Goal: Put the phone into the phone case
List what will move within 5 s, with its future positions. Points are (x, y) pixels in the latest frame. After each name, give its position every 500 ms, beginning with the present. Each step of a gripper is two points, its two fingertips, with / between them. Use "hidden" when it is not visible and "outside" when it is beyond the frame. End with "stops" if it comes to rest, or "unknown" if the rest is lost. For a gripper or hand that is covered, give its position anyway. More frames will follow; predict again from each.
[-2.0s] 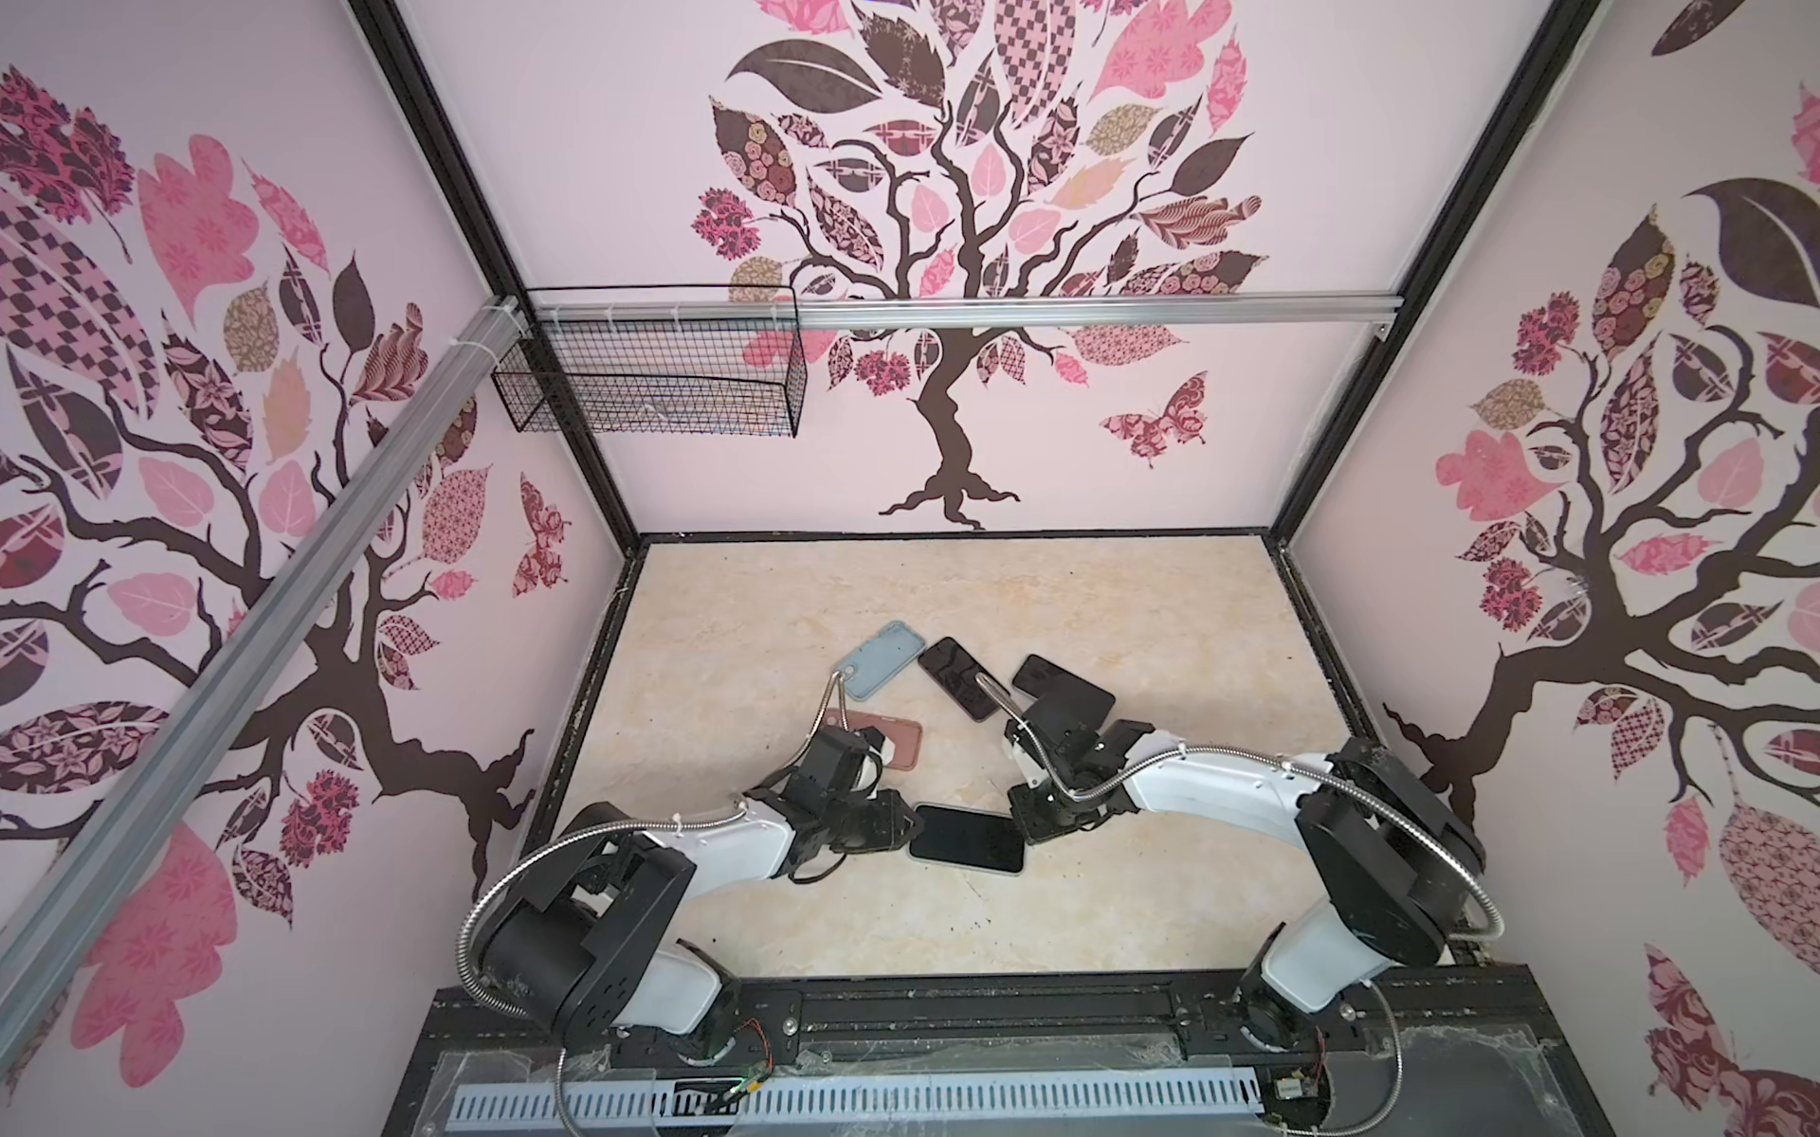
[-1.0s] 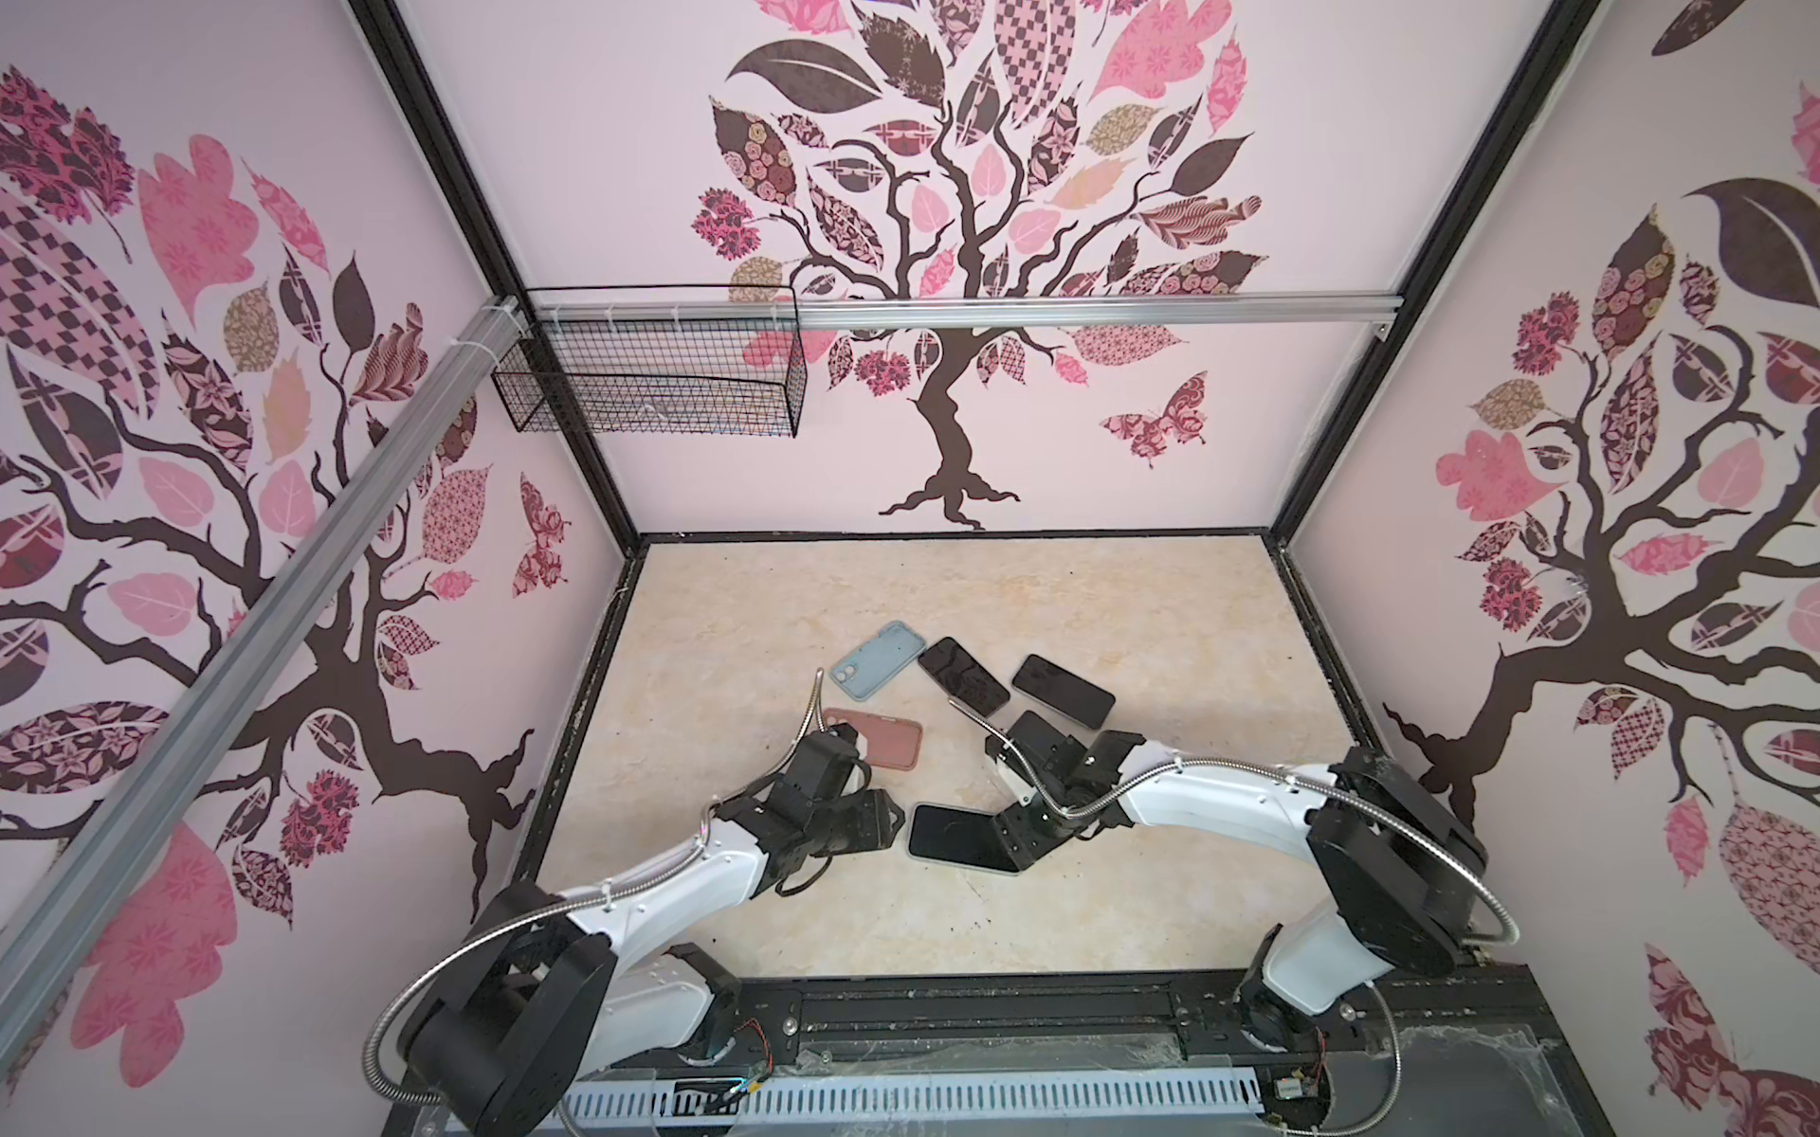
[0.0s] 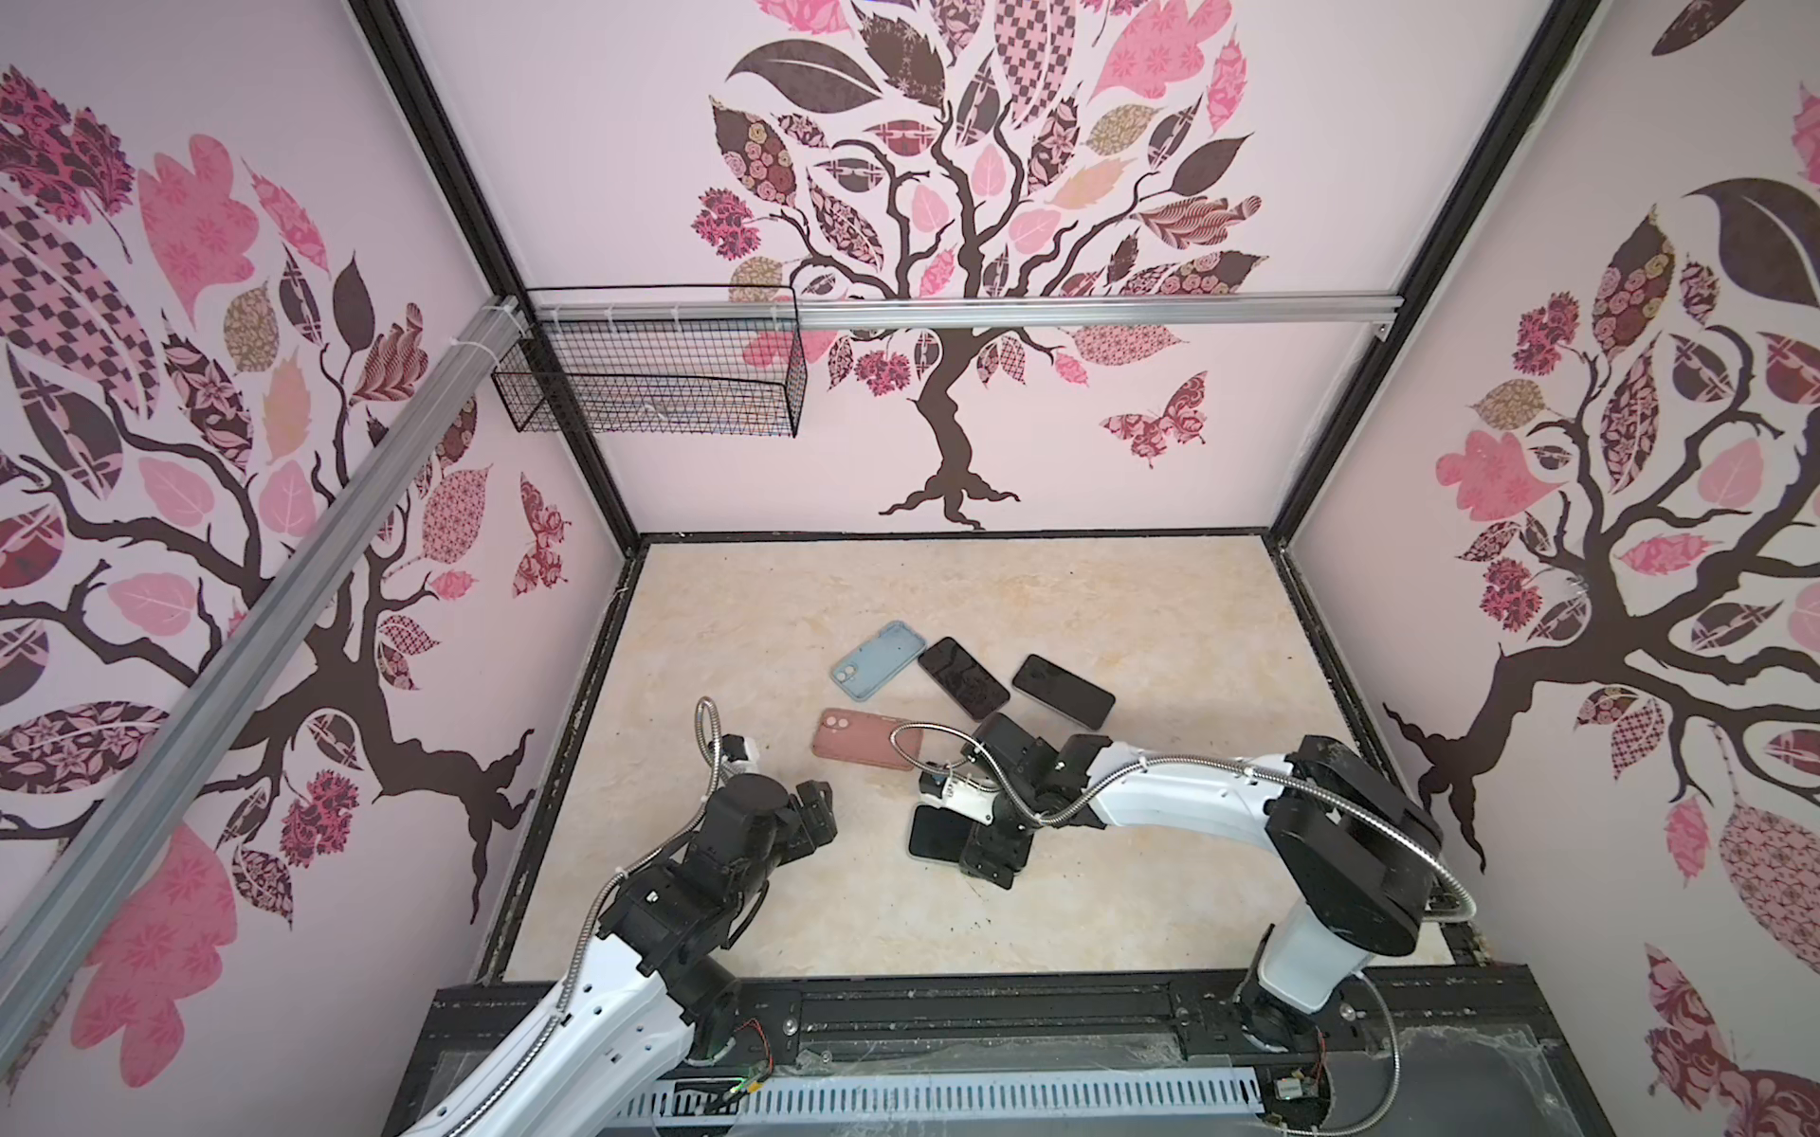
black phone in pale case: (967, 839) (967, 839) (964, 836) (1010, 748) (1098, 620) (1109, 586) (1092, 588) (1081, 603) stops
robot's left gripper: (767, 811)/(827, 790) (760, 814)/(821, 791) (759, 814)/(821, 793) (762, 817)/(825, 798) (770, 804)/(834, 789) (773, 791)/(839, 781) (767, 797)/(834, 786) (765, 803)/(833, 790) (763, 805)/(831, 790) (765, 806)/(835, 791) (775, 748)/(833, 736)
robot's right gripper: (966, 873)/(987, 806) (963, 873)/(981, 808) (960, 859)/(982, 810) (991, 767)/(1032, 737) (1069, 625)/(1122, 619) (1085, 586)/(1133, 588) (1069, 578)/(1114, 581) (1061, 601)/(1104, 605) (1059, 601)/(1102, 606) (1053, 603)/(1107, 615) (1084, 614)/(1145, 624)

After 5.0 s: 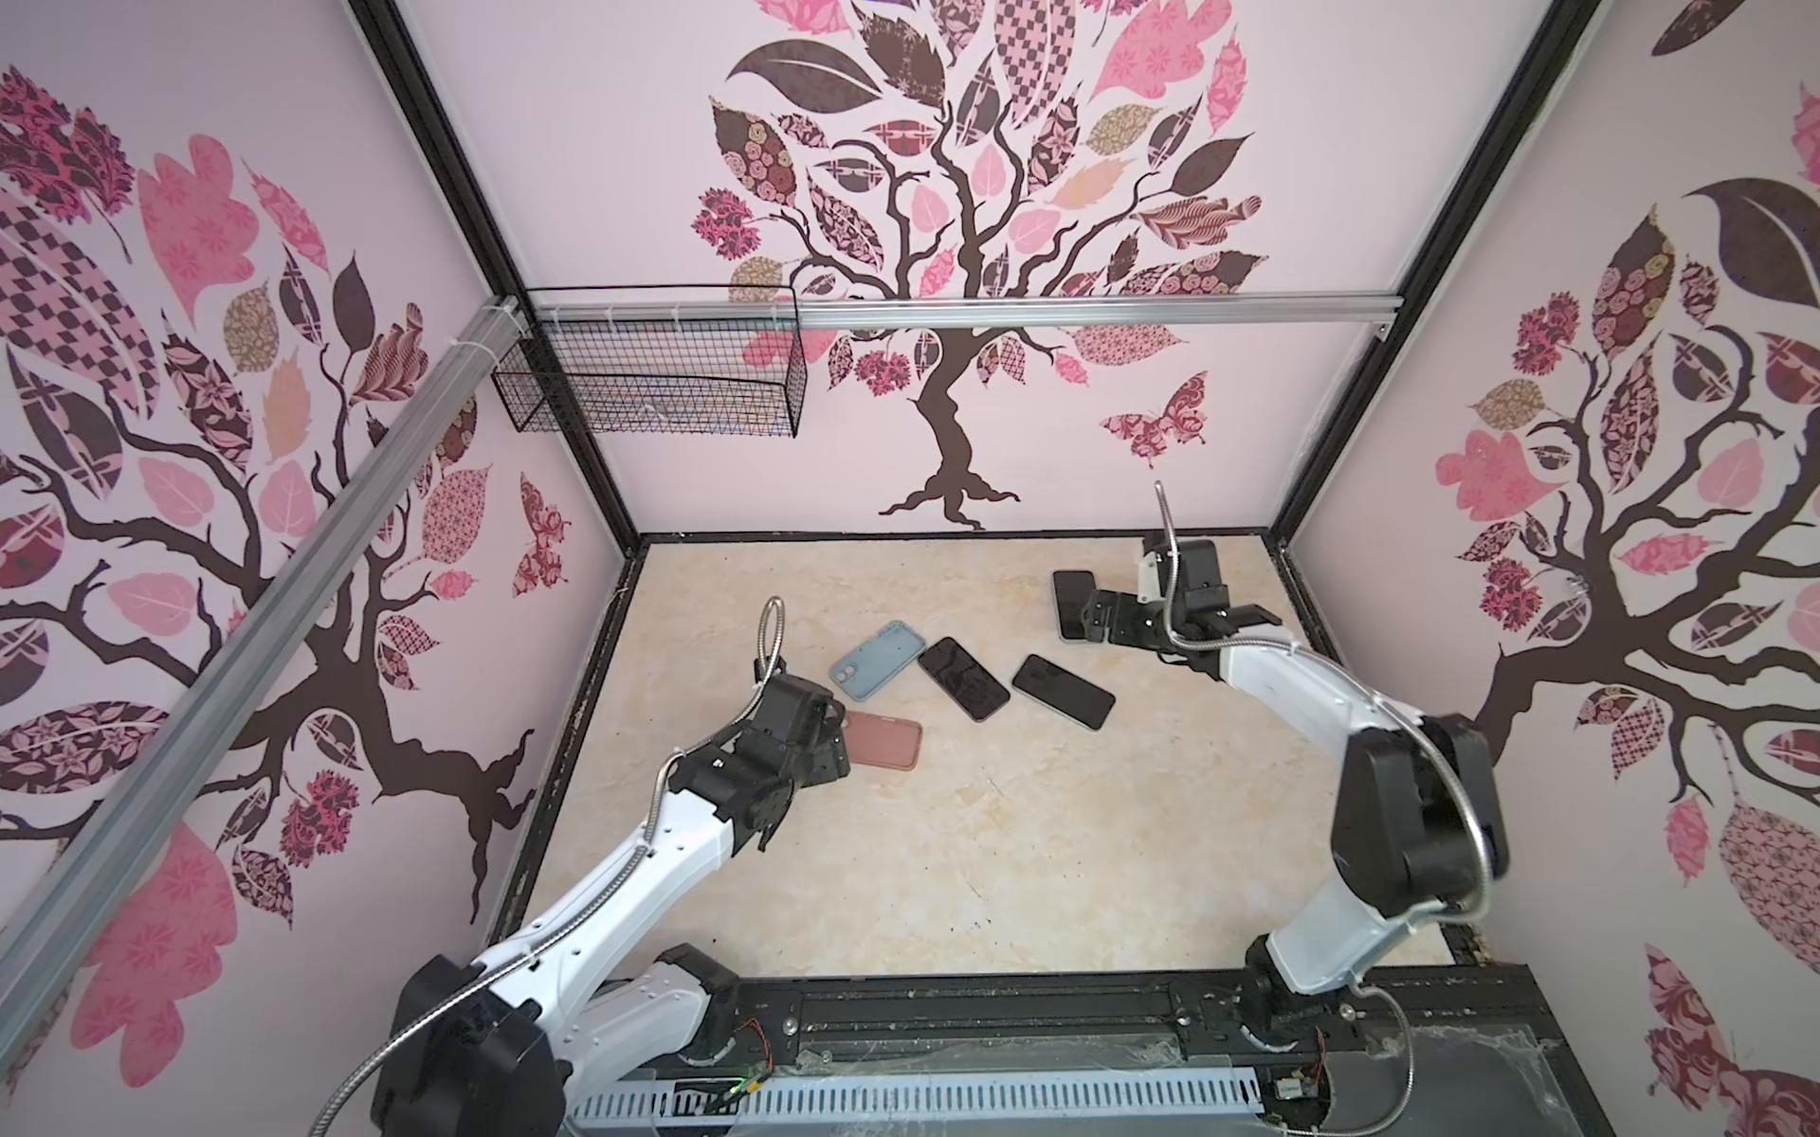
pink phone case: (867, 739) (867, 739) (867, 739) (869, 737) (880, 740) (913, 799) (936, 861) stops
robot's left gripper: (775, 748)/(833, 736) (780, 712)/(820, 705) (803, 721)/(827, 718) (812, 731)/(825, 729) (826, 748)/(828, 747) (855, 804)/(857, 804) (875, 864)/(877, 863) (856, 859)/(893, 855) (802, 819)/(874, 820) (758, 780)/(834, 776) (762, 767)/(838, 764)
robot's right gripper: (1084, 614)/(1145, 624) (1066, 706)/(1122, 712) (1066, 722)/(1121, 727) (1067, 735)/(1122, 739) (1066, 739)/(1122, 744) (1067, 744)/(1125, 747) (1067, 747)/(1125, 749) (1048, 751)/(1108, 745) (1010, 719)/(1066, 692) (959, 688)/(1007, 653) (946, 692)/(991, 658)

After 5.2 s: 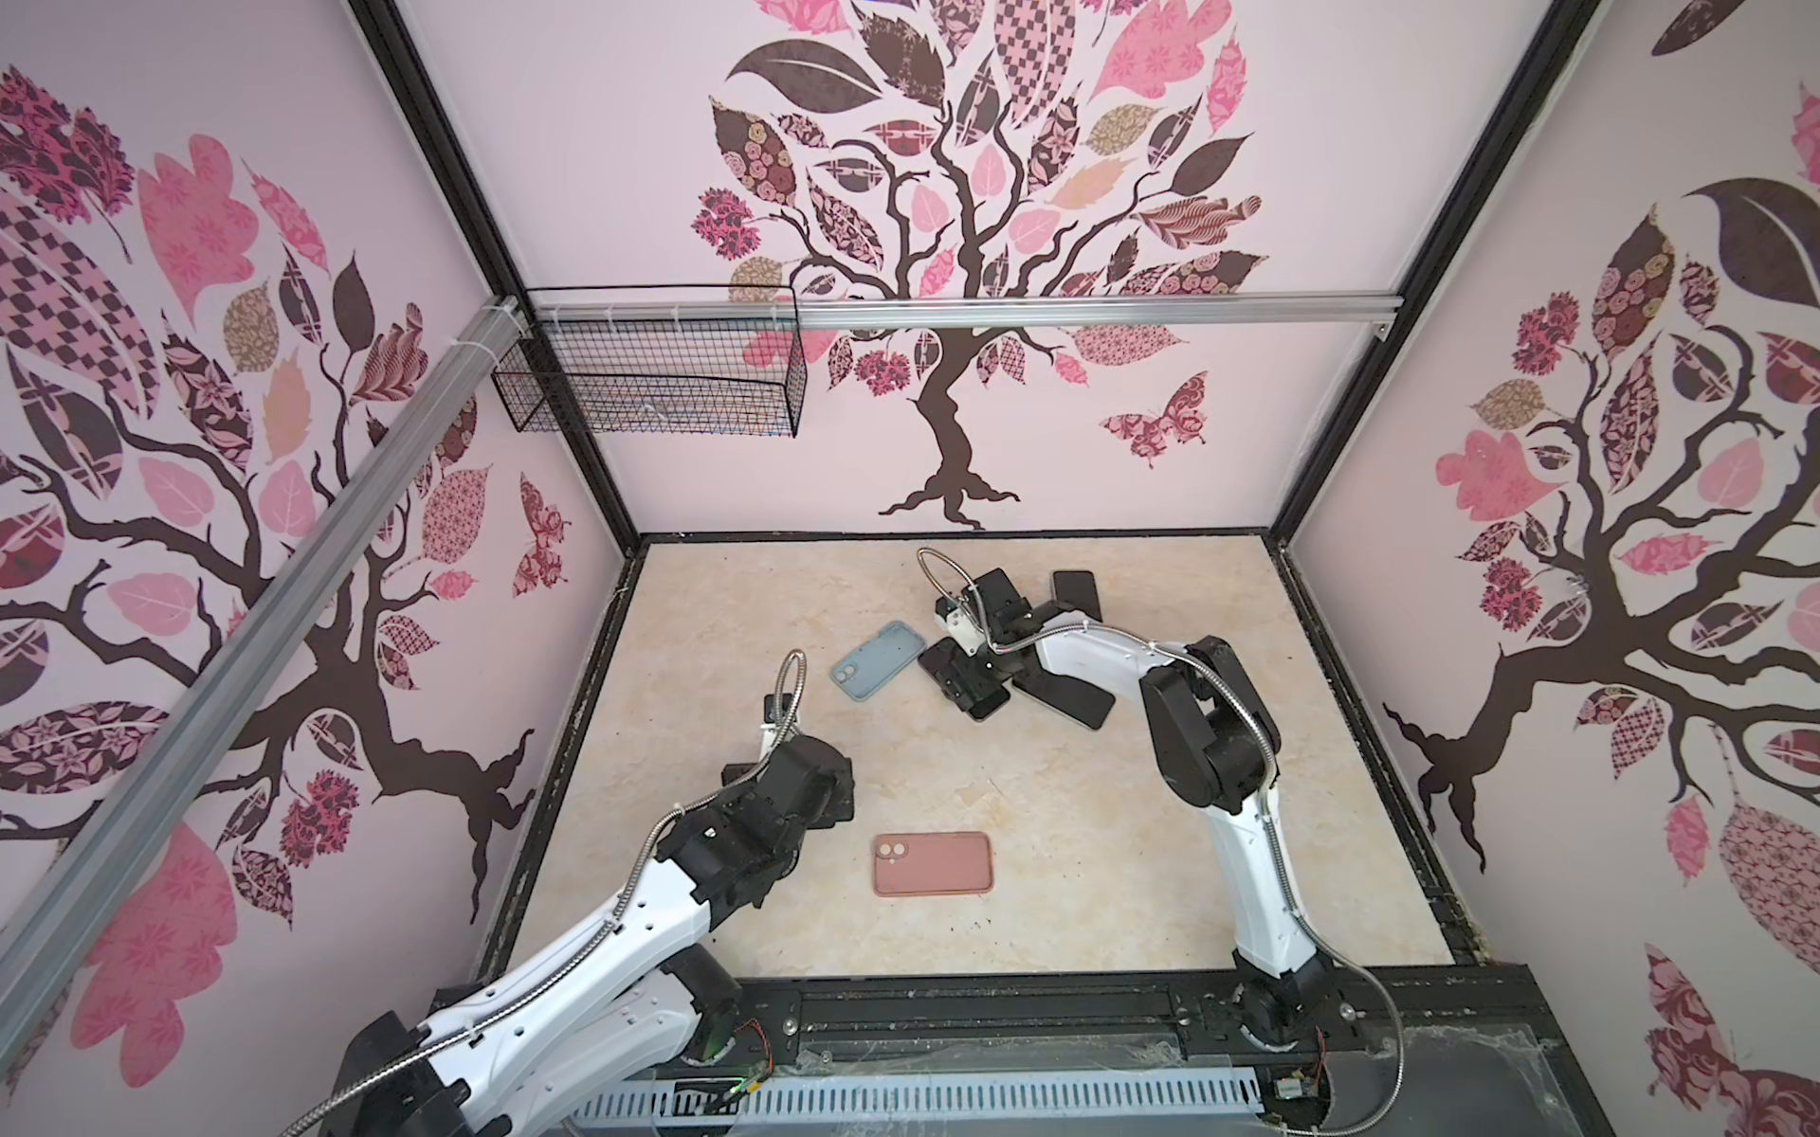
black phone: (964, 677) (967, 677) (970, 674) (986, 705) (1003, 736) (1001, 753) (988, 764) (980, 760) (973, 746) (965, 733) (950, 721)
robot's left gripper: (762, 766)/(837, 763) (761, 763)/(837, 759) (761, 762)/(837, 758) (774, 761)/(848, 758) (819, 758)/(882, 755) (891, 767)/(935, 762) (924, 754)/(953, 747) (940, 744)/(952, 739) (949, 739)/(952, 737) (937, 716)/(939, 715) (910, 706)/(913, 705)
robot's right gripper: (946, 692)/(991, 659) (946, 690)/(985, 661) (948, 685)/(983, 663) (959, 708)/(996, 689) (982, 749)/(1021, 733) (978, 764)/(1014, 742) (964, 779)/(997, 752) (957, 787)/(990, 756) (961, 785)/(997, 752) (983, 786)/(1032, 752) (997, 755)/(1018, 754)

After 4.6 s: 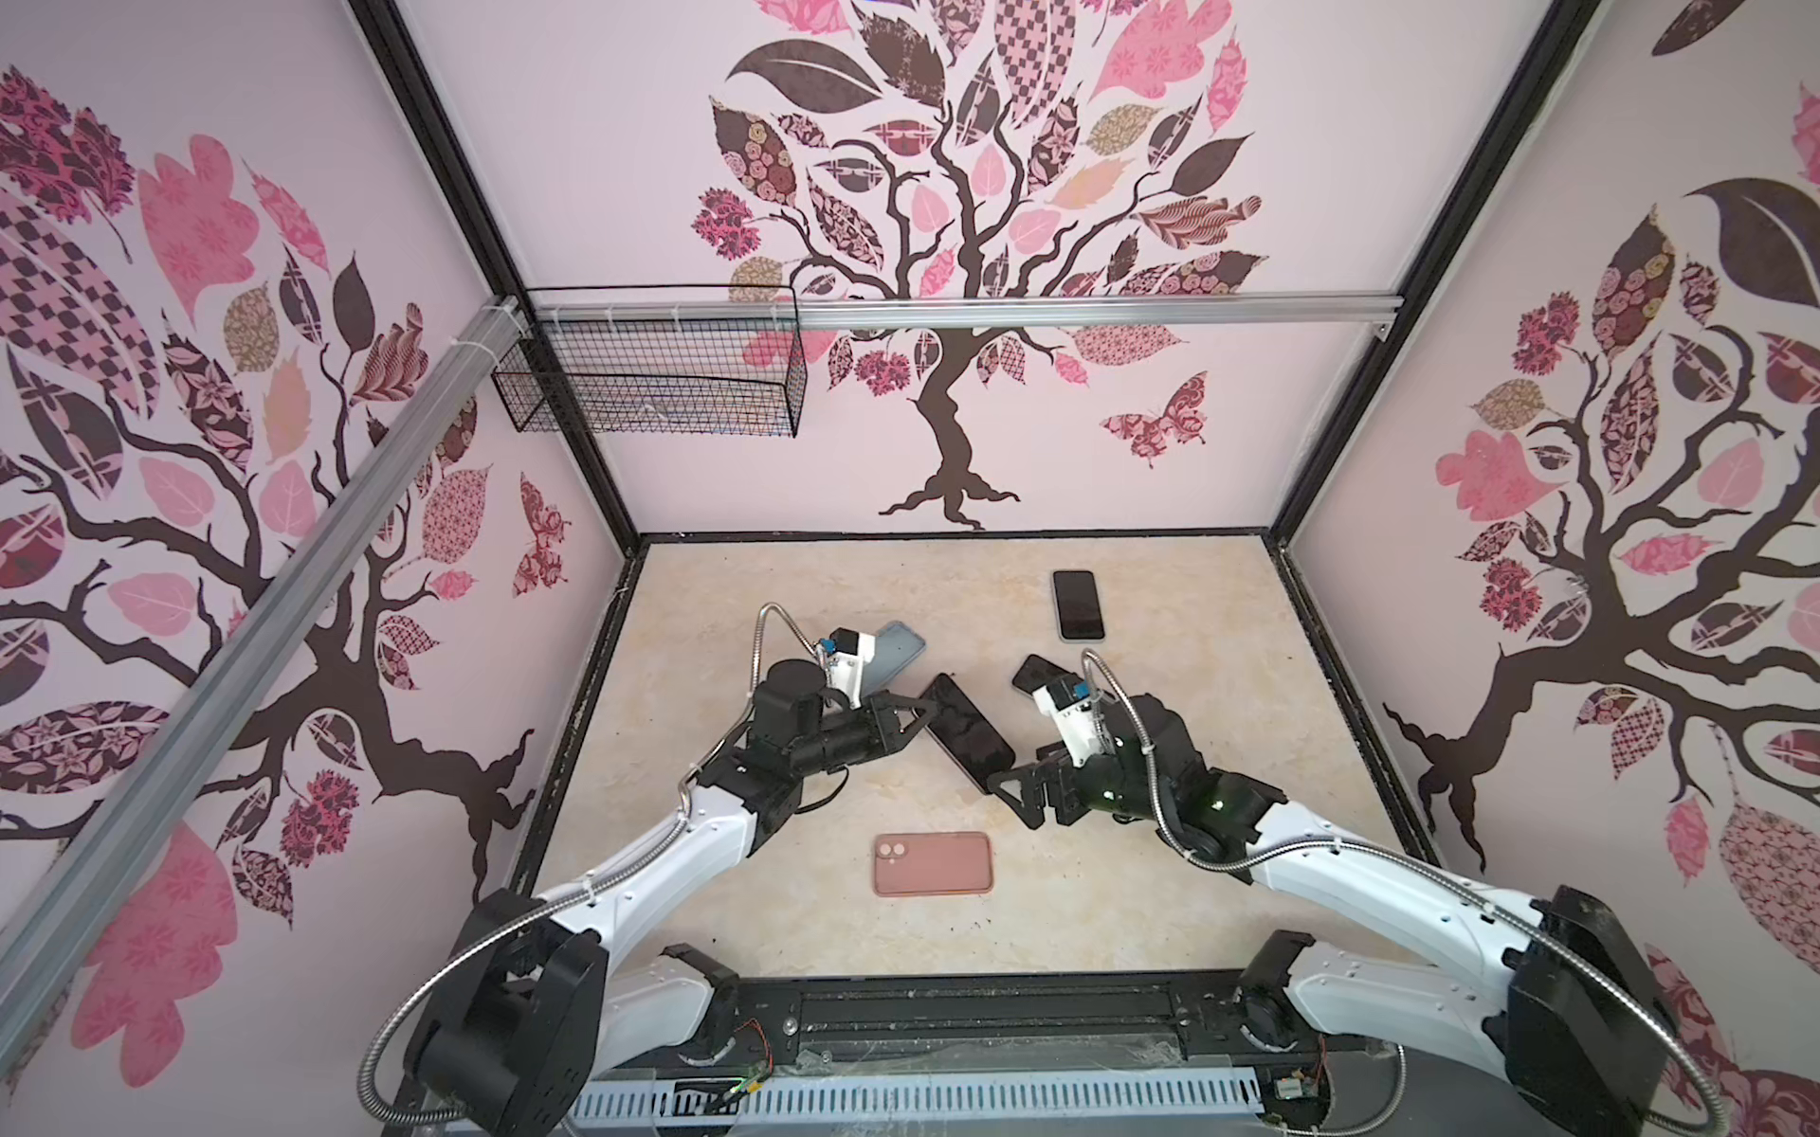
black phone: (964, 731) (947, 719) (944, 708) (944, 694) (942, 694) (955, 729) (973, 772) (981, 812) (973, 844) (961, 847) (955, 847)
robot's left gripper: (930, 708)/(932, 707) (908, 703)/(911, 703) (898, 697)/(900, 697) (895, 686)/(896, 686) (890, 686)/(892, 686) (865, 709)/(882, 708) (806, 777)/(854, 760) (810, 838)/(863, 827) (847, 867)/(886, 856) (863, 871)/(894, 861) (869, 872)/(899, 861)
robot's right gripper: (990, 781)/(1037, 755) (995, 749)/(1012, 750) (985, 738)/(988, 741) (982, 723)/(980, 723) (982, 718)/(980, 718) (984, 721)/(984, 721) (1003, 758)/(1007, 758) (1015, 831)/(1019, 831) (1007, 847)/(1011, 848) (997, 849)/(1000, 851) (990, 849)/(994, 851)

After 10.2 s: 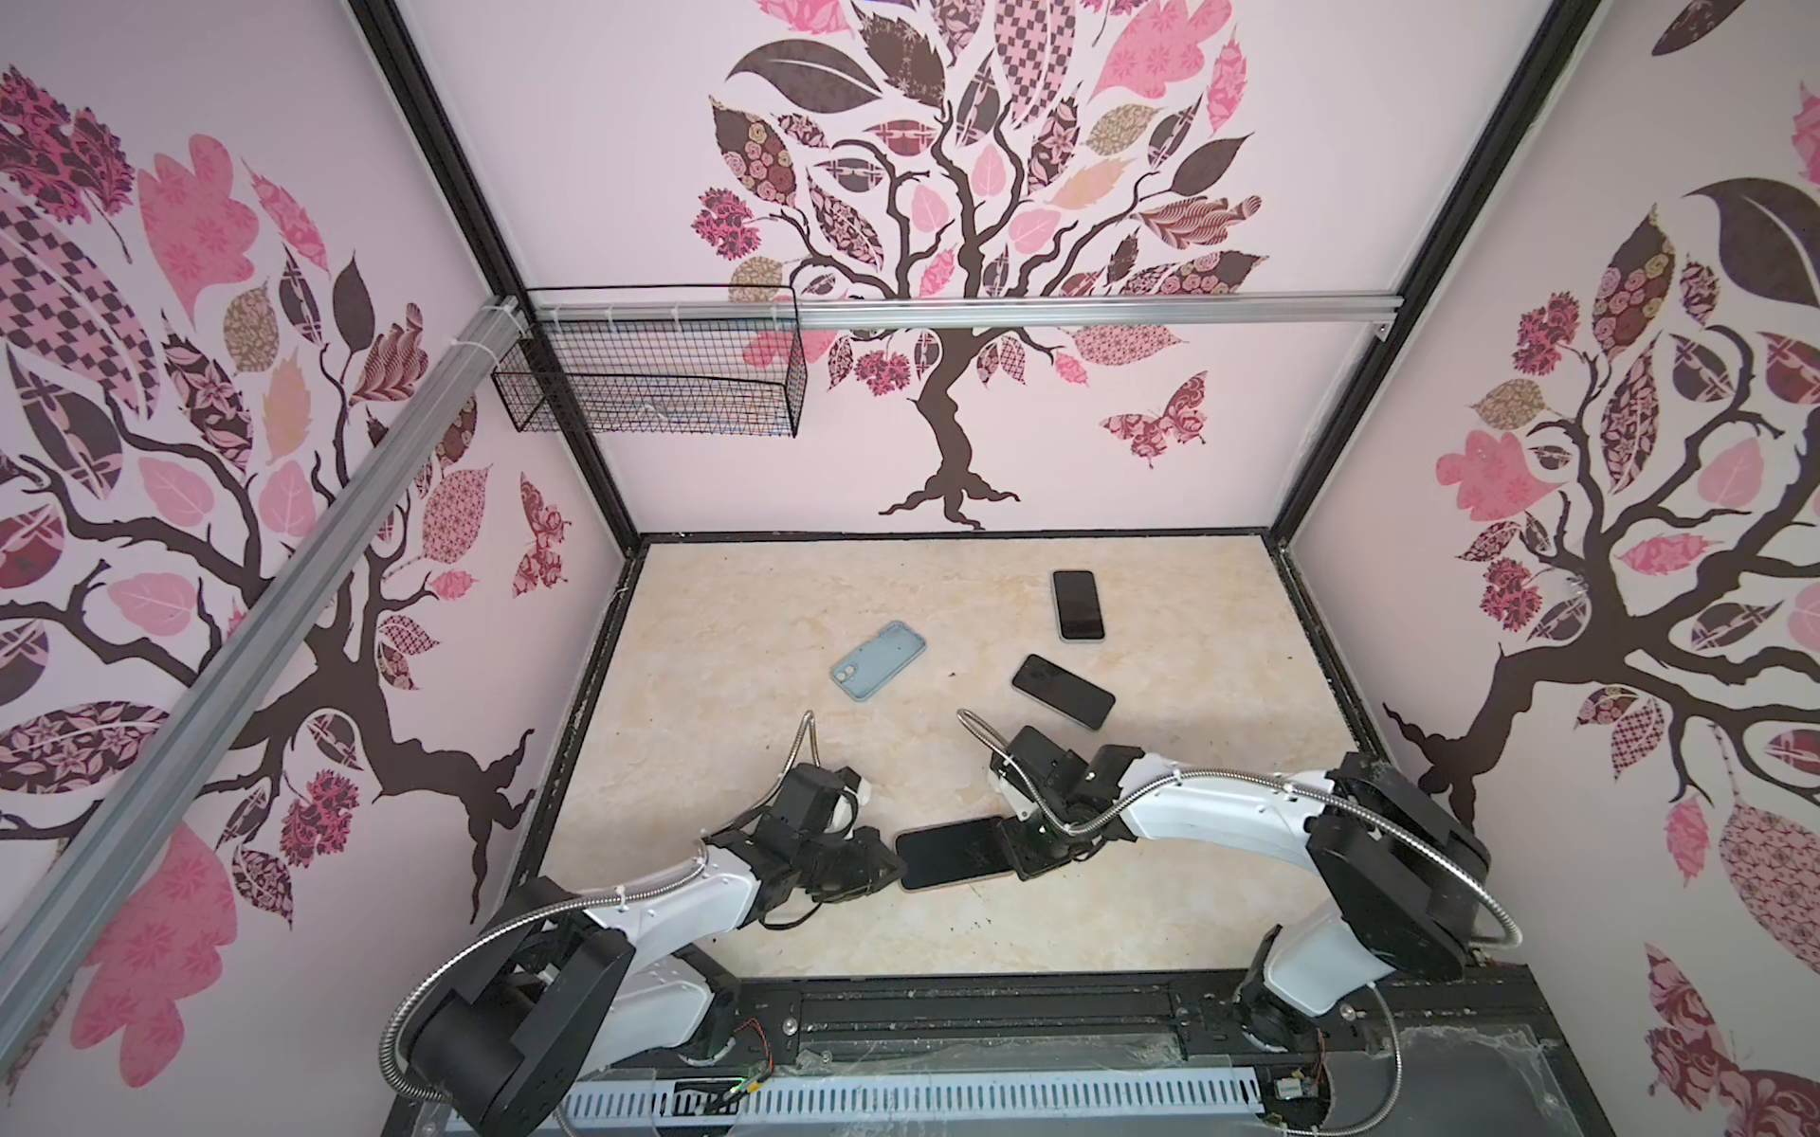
robot's right gripper: (1012, 868)/(1019, 865) (1008, 843)/(1023, 839) (1002, 823)/(1013, 820) (1001, 833)/(1009, 832) stops

